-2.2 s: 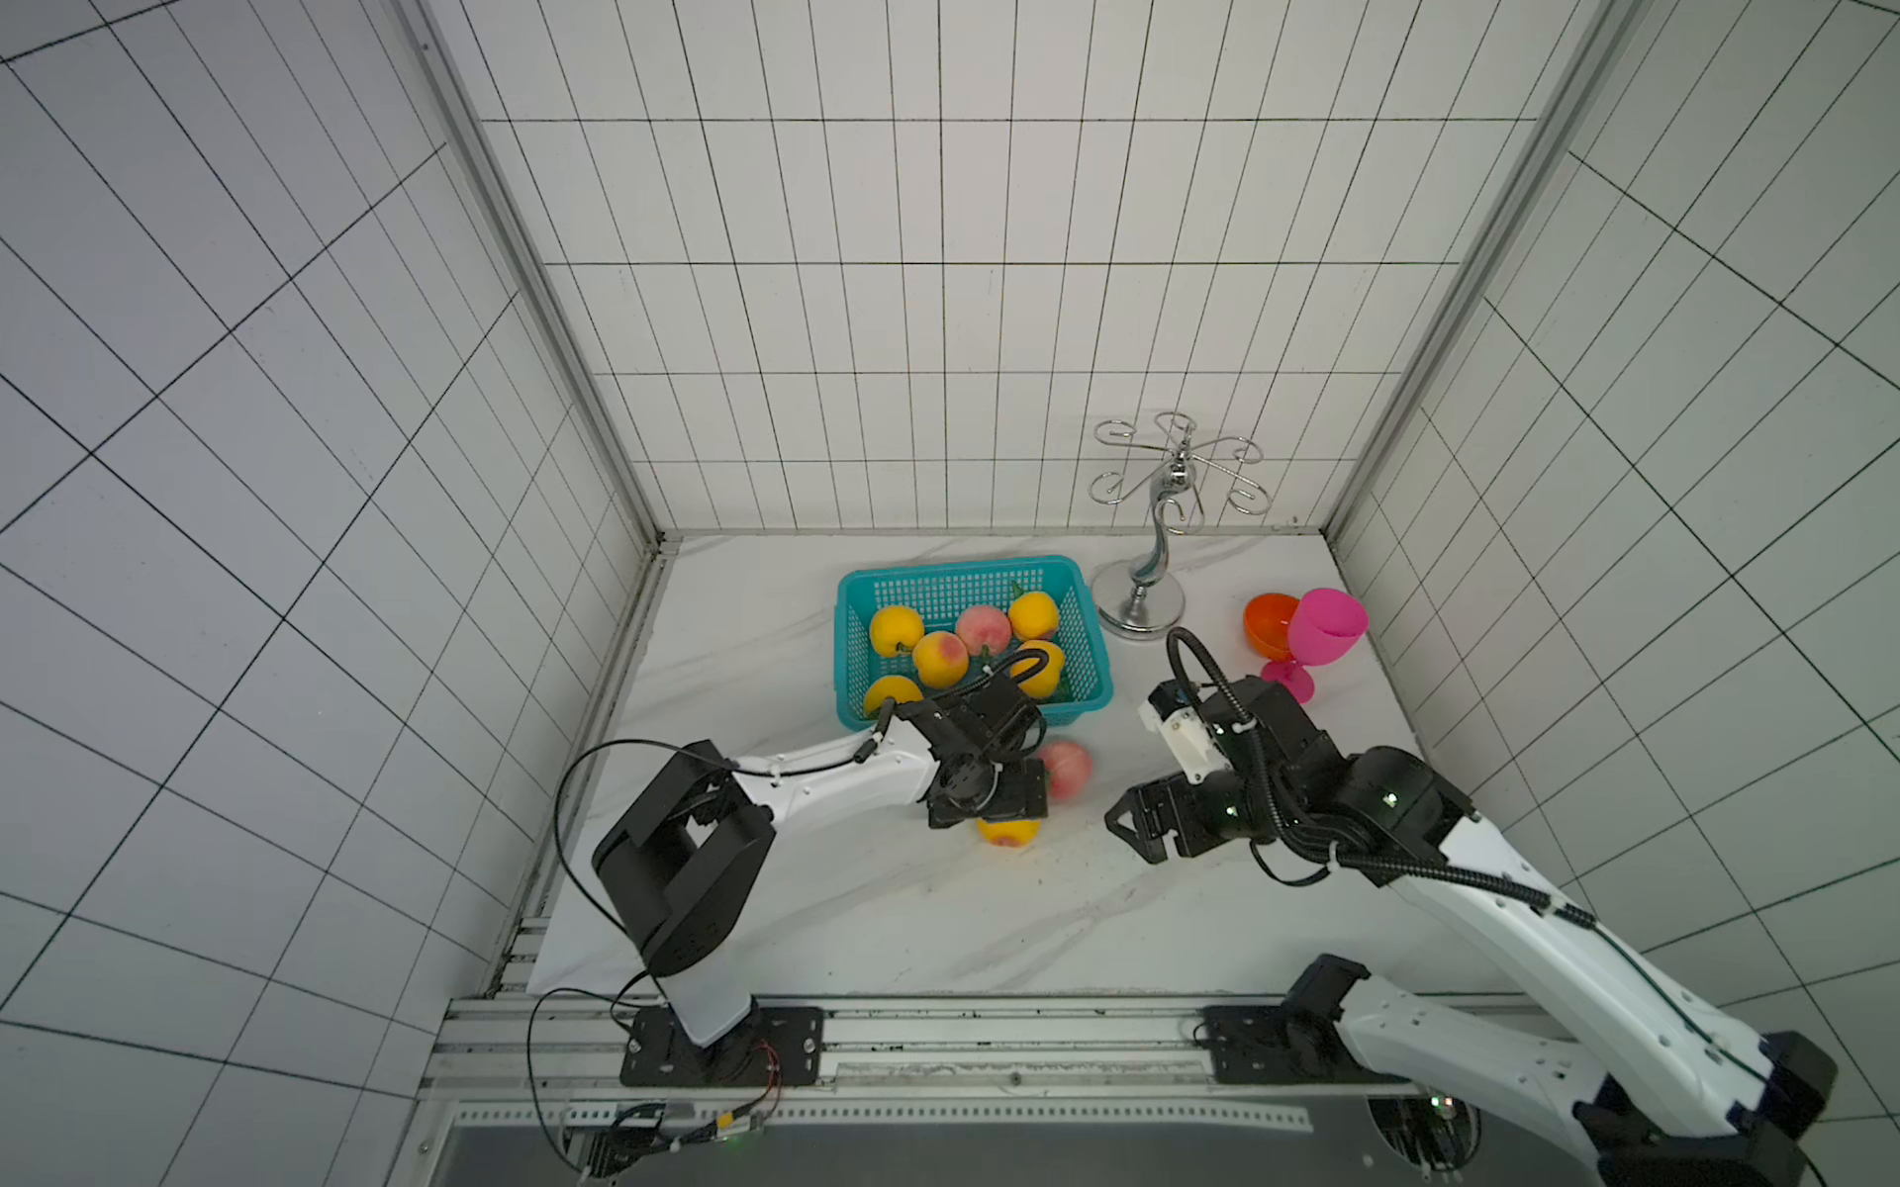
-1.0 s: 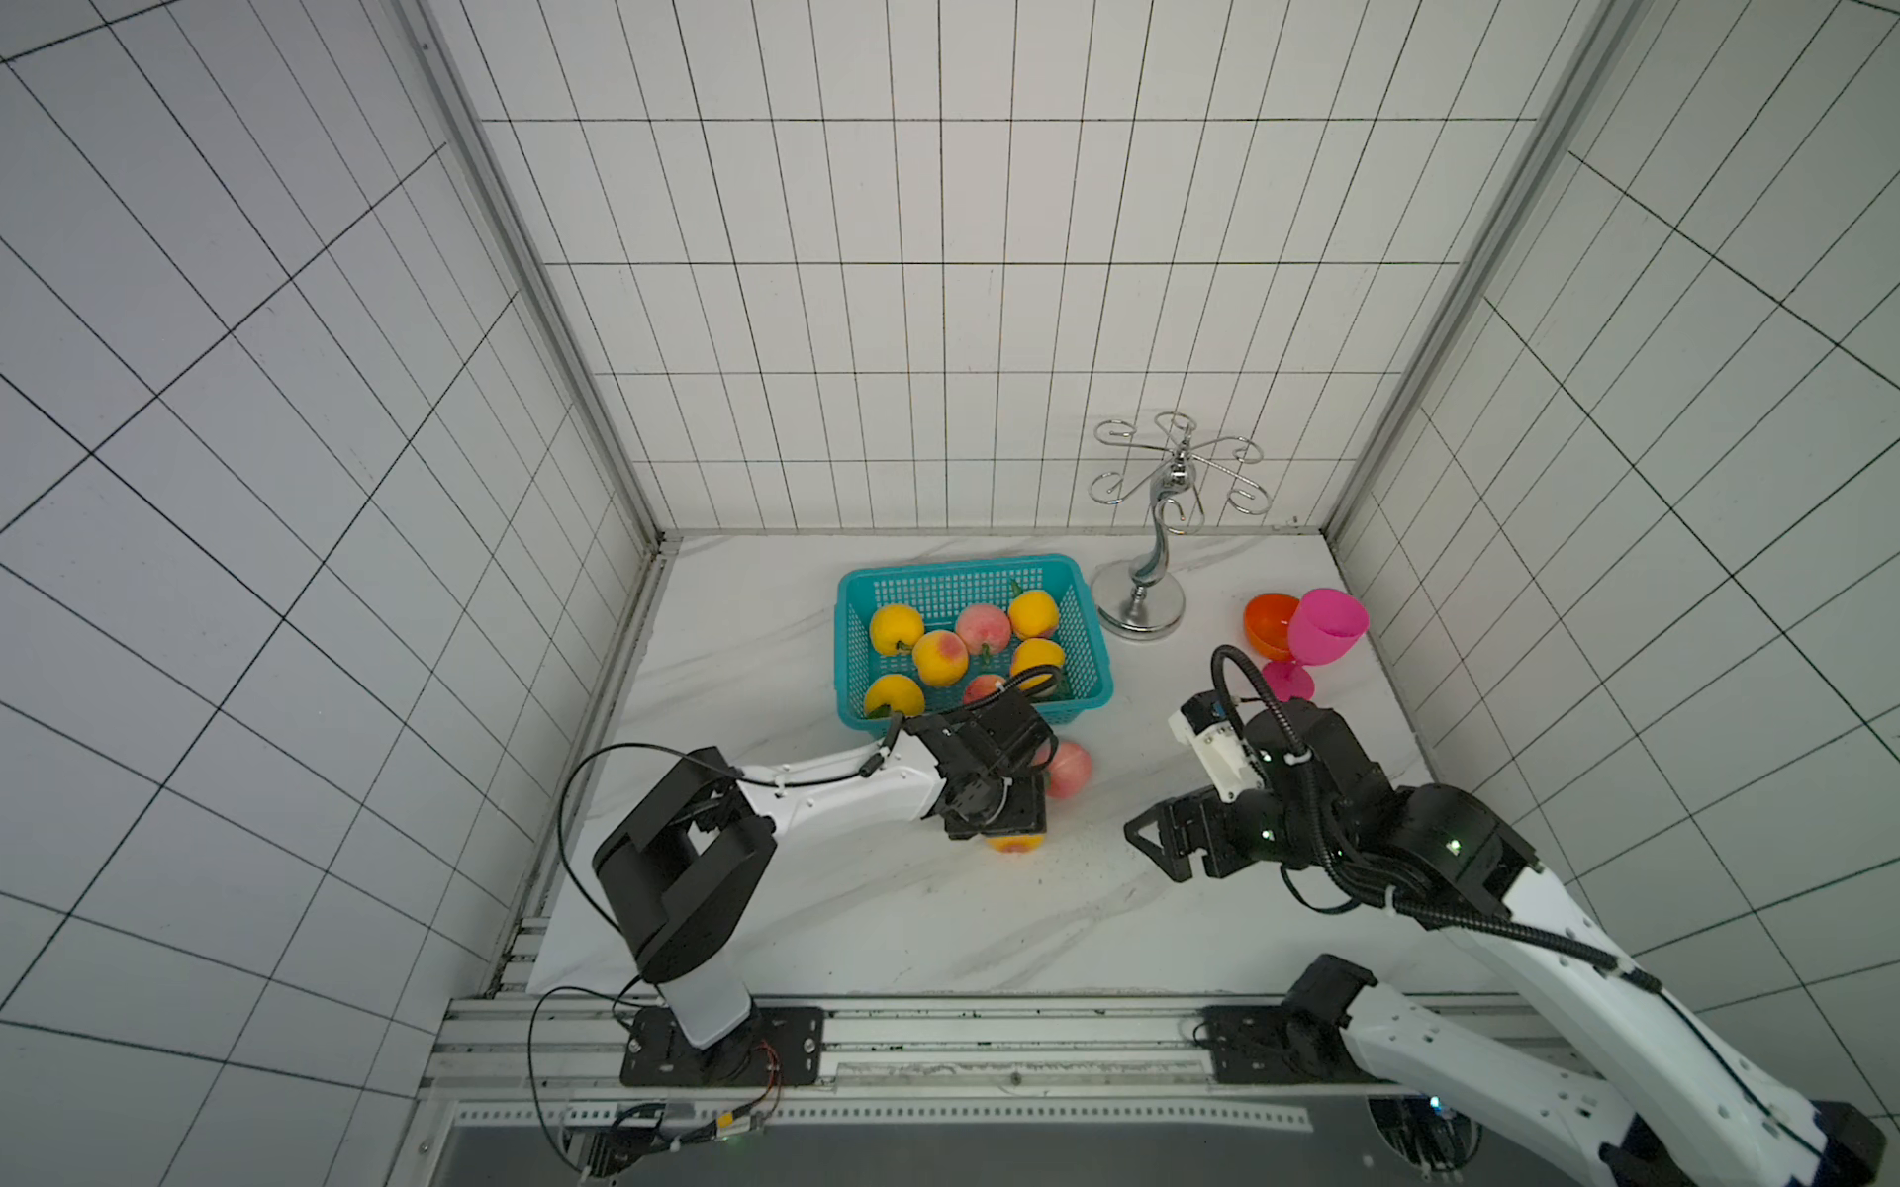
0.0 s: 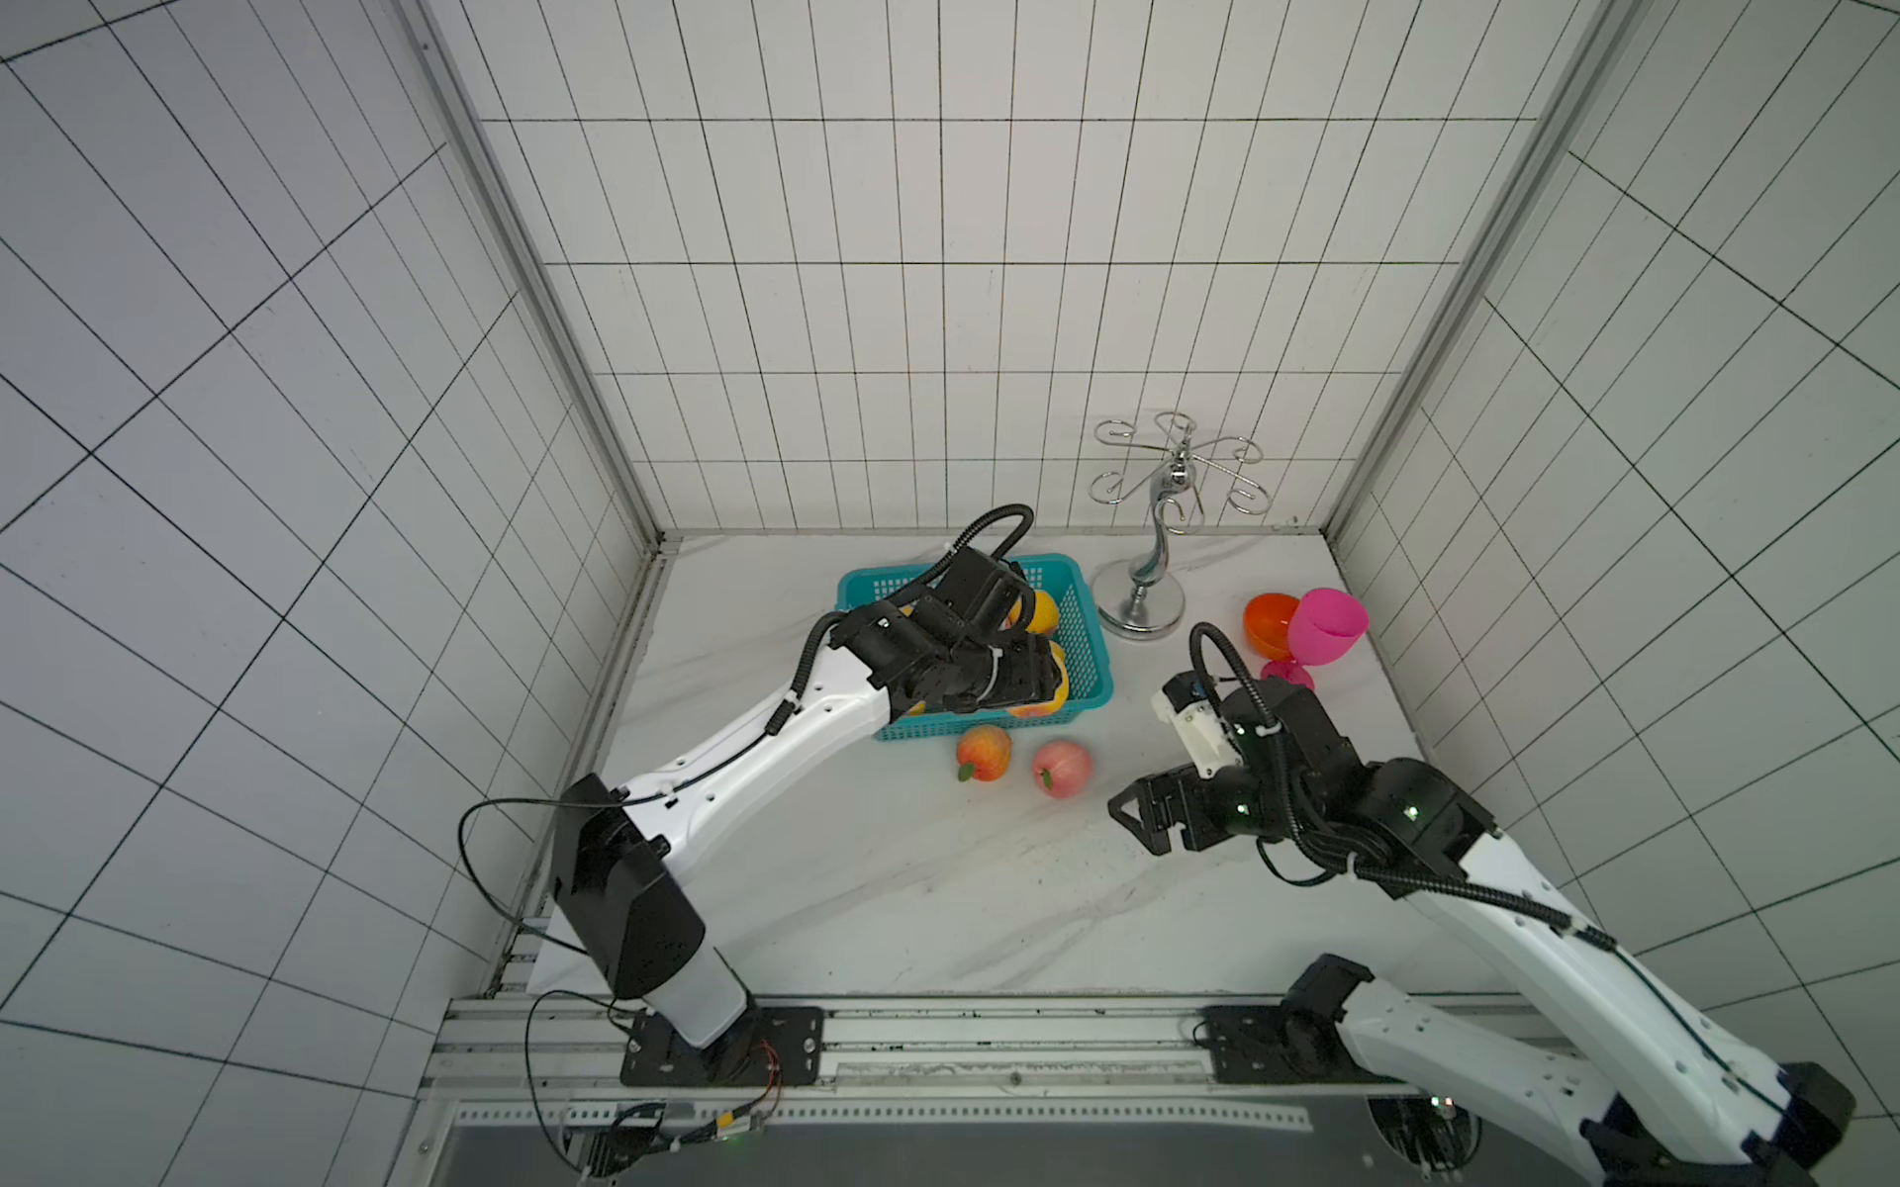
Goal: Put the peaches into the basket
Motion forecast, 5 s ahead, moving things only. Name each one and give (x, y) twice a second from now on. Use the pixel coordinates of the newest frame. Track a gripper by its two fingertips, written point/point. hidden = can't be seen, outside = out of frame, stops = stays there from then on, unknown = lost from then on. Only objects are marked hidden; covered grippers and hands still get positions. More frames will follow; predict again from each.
yellow peach: (1033, 688) (974, 632) (944, 650) (939, 671) (941, 680) (941, 680) (941, 680) hidden hidden (941, 680) (941, 680)
left gripper: (1048, 656)/(1048, 703) (989, 605)/(986, 650) (965, 626)/(959, 668) (962, 646)/(953, 686) (963, 655)/(954, 695) (968, 649)/(957, 694) (973, 628)/(964, 675) (985, 679)/(978, 730) (997, 736)/(992, 789) (970, 789)/(956, 842) (952, 818)/(929, 874)
right gripper: (1113, 807)/(1155, 852) (1072, 754)/(1113, 792) (1069, 736)/(1110, 772) (1069, 736)/(1110, 772) (1069, 735)/(1110, 771) (1069, 732)/(1111, 768) (1076, 730)/(1115, 766) (1093, 750)/(1129, 789) (1110, 772)/(1143, 813) (1070, 771)/(1091, 814) (1053, 766)/(1064, 811)

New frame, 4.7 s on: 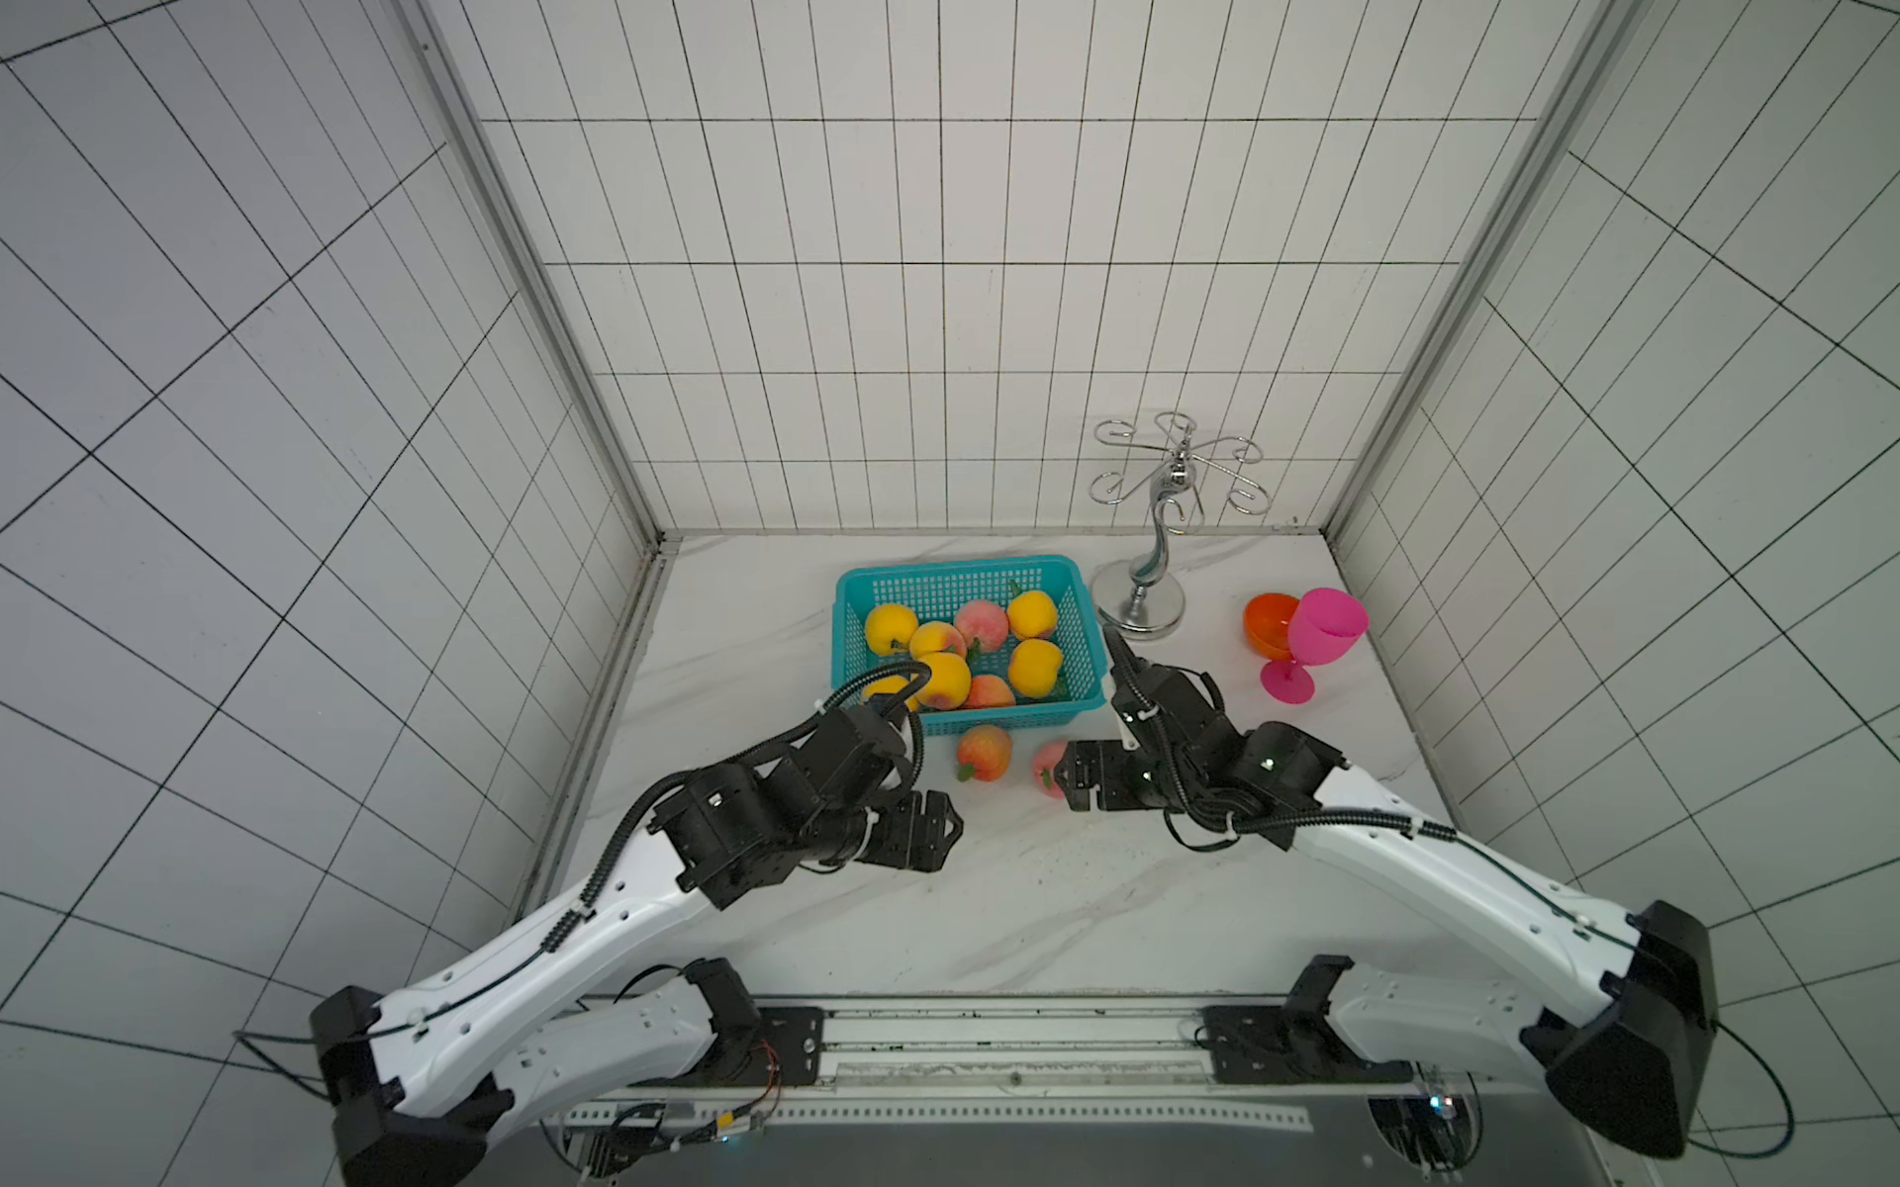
pink peach: (1063, 769) (1063, 769) (1063, 769) (1063, 769) (1063, 769) (1059, 775) (1053, 783) (1045, 760) (1033, 696) (1015, 637) (998, 634)
left gripper: (959, 813)/(938, 867) (947, 822)/(923, 878) (955, 808)/(934, 859) (962, 794)/(944, 842) (957, 785)/(939, 835) (953, 781)/(934, 832) (949, 779)/(928, 829) (944, 775)/(923, 825) (941, 758)/(921, 809) (940, 725)/(924, 774) (937, 702)/(925, 749)
right gripper: (1060, 763)/(1075, 807) (1048, 769)/(1057, 813) (1043, 761)/(1051, 805) (1038, 754)/(1044, 798) (1036, 756)/(1042, 796) (1035, 763)/(1043, 804) (1034, 771)/(1044, 815) (1029, 758)/(1042, 803) (1017, 699)/(1032, 744) (999, 628)/(1012, 671) (984, 618)/(993, 660)

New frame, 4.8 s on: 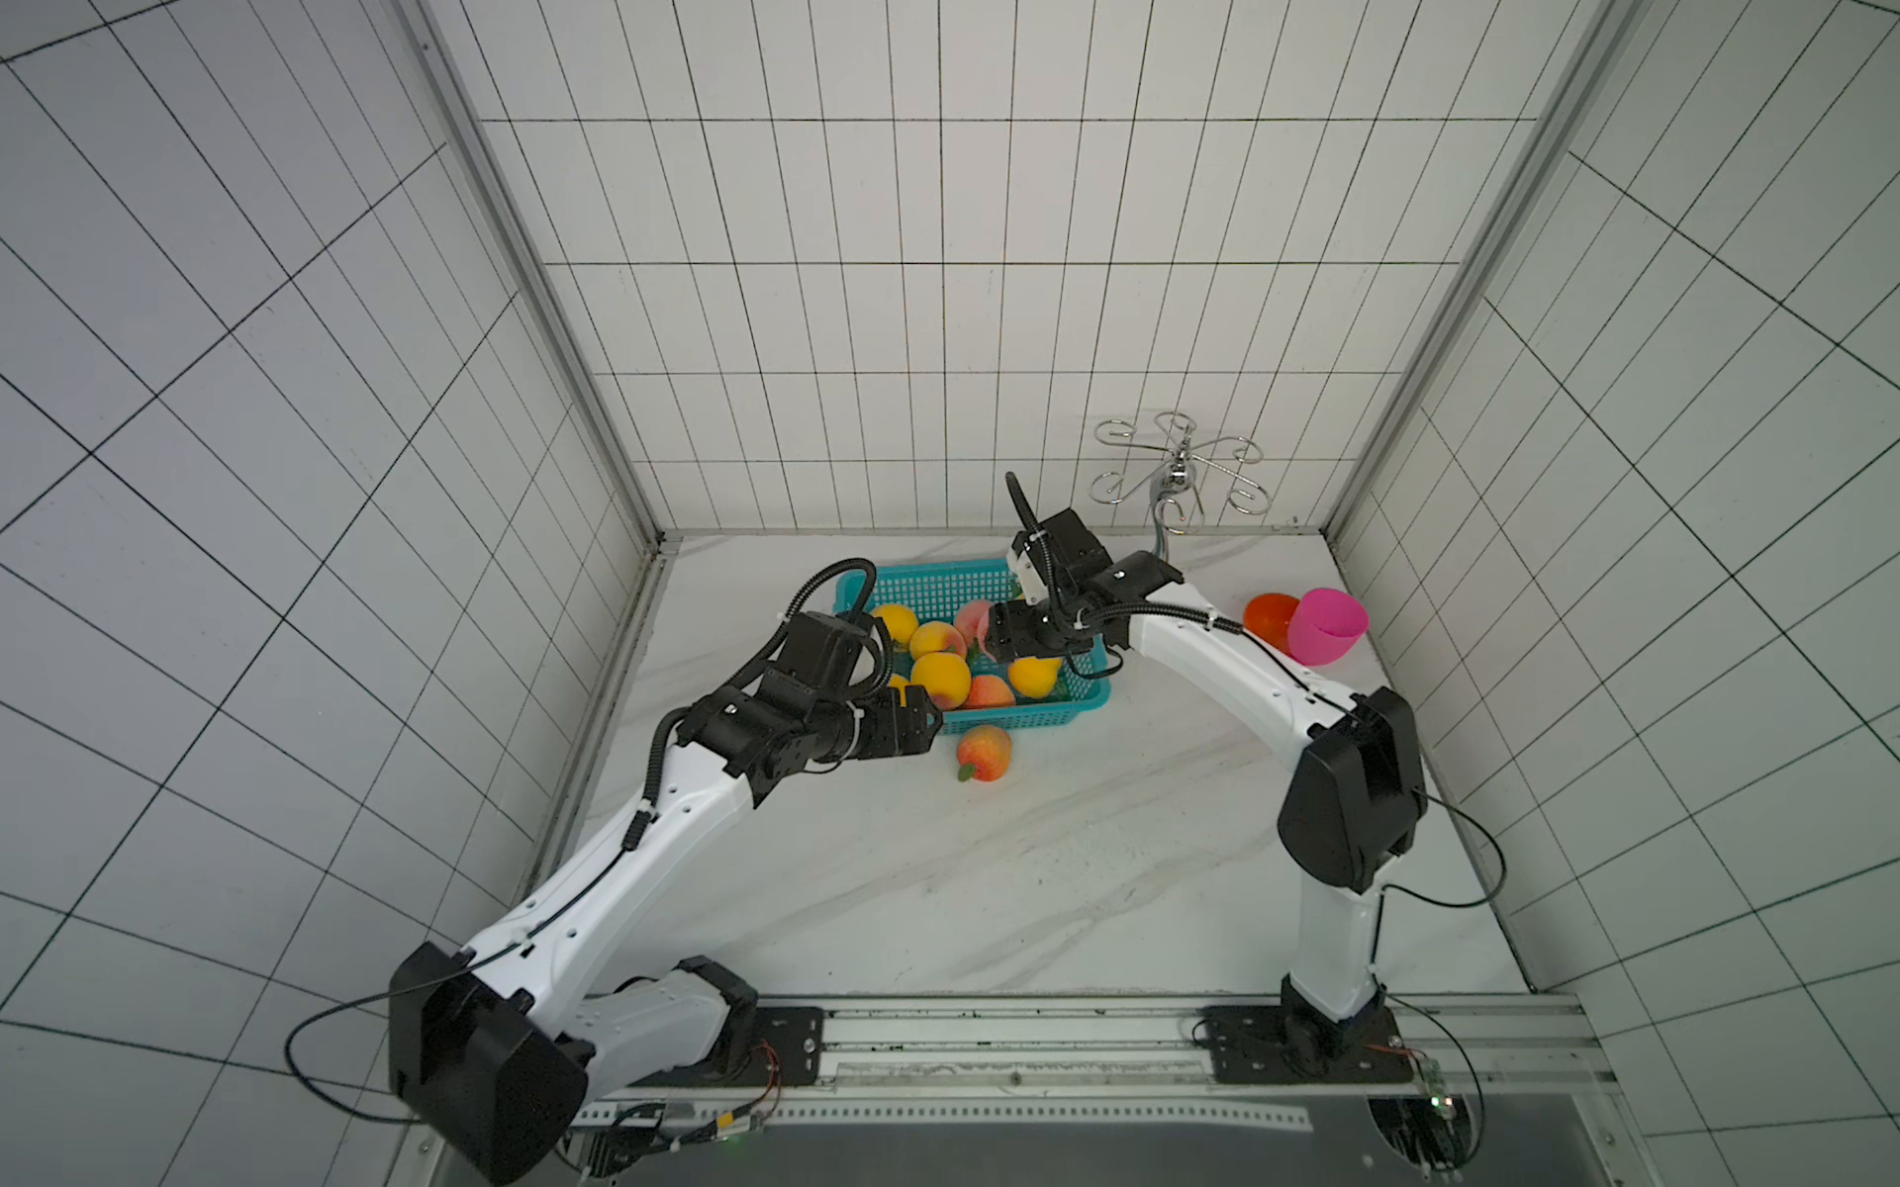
left gripper: (938, 703)/(926, 751) (936, 699)/(924, 747) (935, 697)/(923, 745) (931, 697)/(919, 745) (925, 706)/(910, 756) (928, 731)/(911, 783) (953, 762)/(939, 811) (977, 782)/(968, 830) (996, 760)/(997, 809) (1003, 747)/(1011, 796) (1005, 741)/(1014, 791)
right gripper: (989, 617)/(997, 659) (978, 619)/(987, 661) (973, 623)/(983, 665) (972, 623)/(985, 667) (978, 622)/(992, 667) (997, 648)/(1012, 692) (1017, 718)/(1042, 761) (1039, 776)/(1074, 817) (1069, 781)/(1113, 821) (1091, 785)/(1135, 824) (1102, 786)/(1144, 825)

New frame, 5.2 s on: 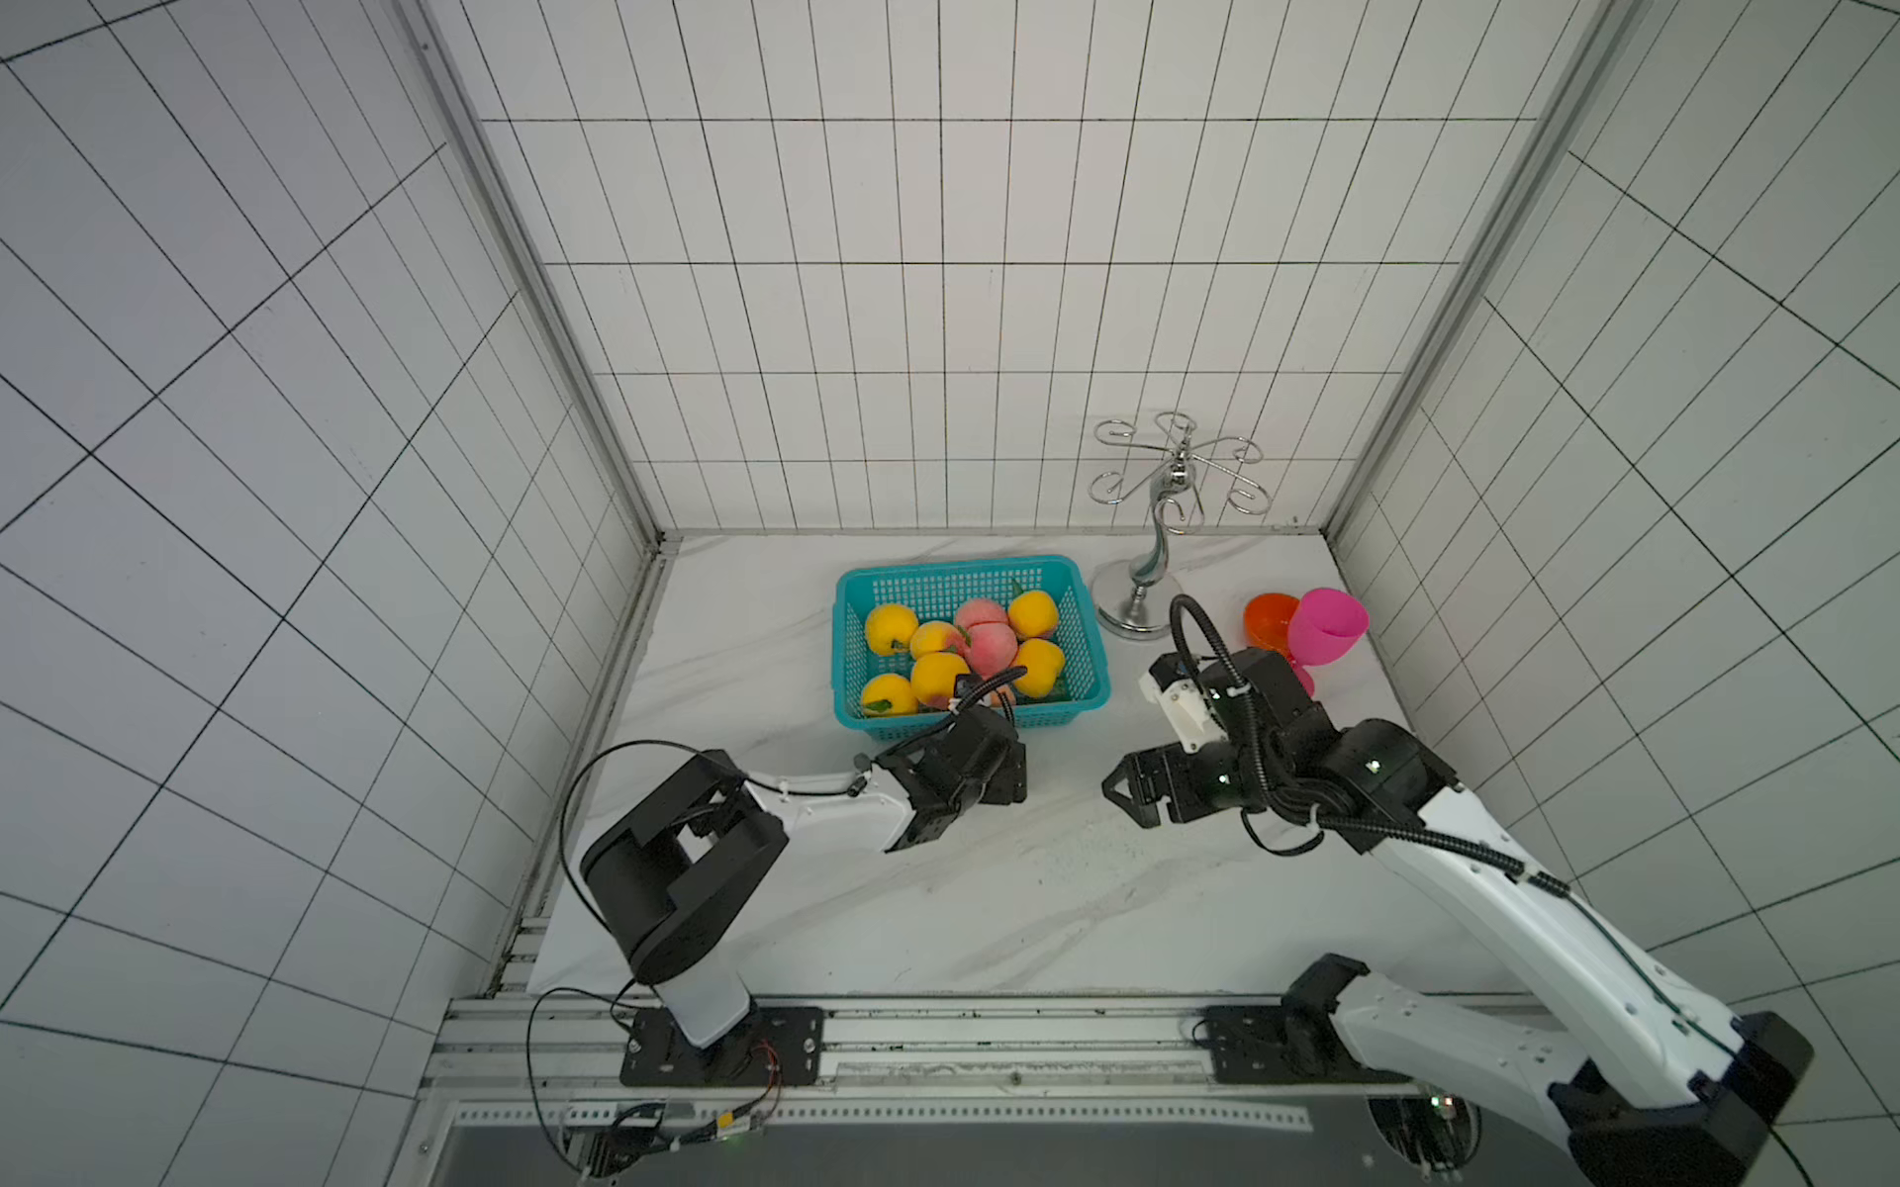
left gripper: (1006, 739)/(1015, 789) (1006, 742)/(1012, 786) (1015, 751)/(1012, 798) (1043, 714)/(1031, 763) (1054, 663)/(1039, 714) (1051, 642)/(1039, 691) (1056, 654)/(1046, 699) (1057, 663)/(1046, 705) (1059, 665)/(1047, 710) (1058, 658)/(1046, 707) (1032, 658)/(1020, 710)
right gripper: (1104, 786)/(1146, 825) (1116, 783)/(1158, 825) (1131, 783)/(1173, 831) (1129, 765)/(1169, 810) (1125, 740)/(1162, 785) (1125, 720)/(1161, 763) (1128, 710)/(1164, 752) (1130, 709)/(1166, 748) stops

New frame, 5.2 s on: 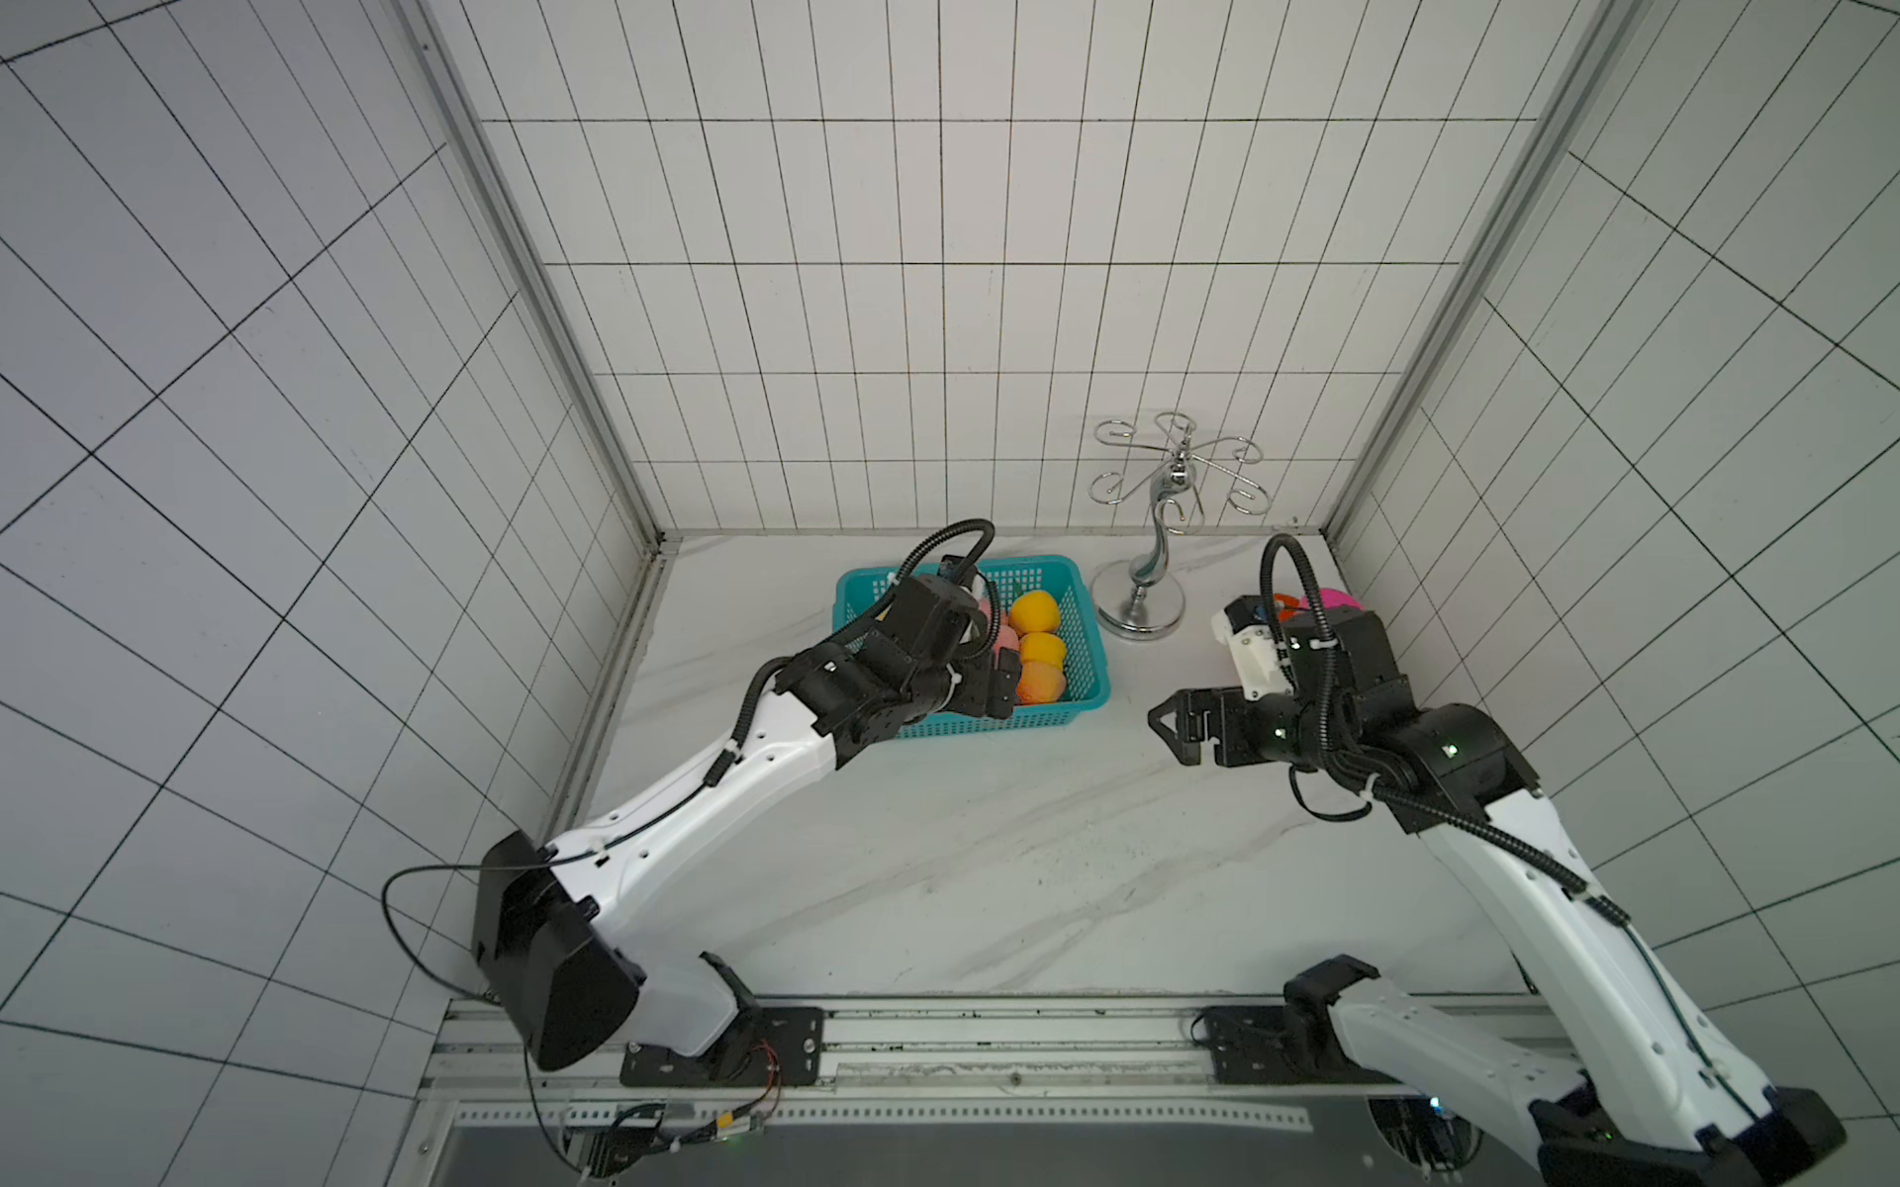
left gripper: (1015, 662)/(1003, 715) (914, 707)/(909, 767) (837, 744)/(848, 807) (804, 724)/(825, 792) (763, 680)/(796, 743) (752, 656)/(792, 716) stops
right gripper: (1152, 715)/(1184, 763) (1182, 729)/(1202, 783) (1201, 735)/(1205, 788) (1223, 715)/(1217, 769) (1201, 693)/(1202, 744) (1196, 688)/(1199, 739) (1196, 688)/(1199, 739) (1209, 685)/(1206, 735) (1226, 685)/(1214, 733) (1226, 685)/(1214, 733) (1202, 688)/(1202, 739)

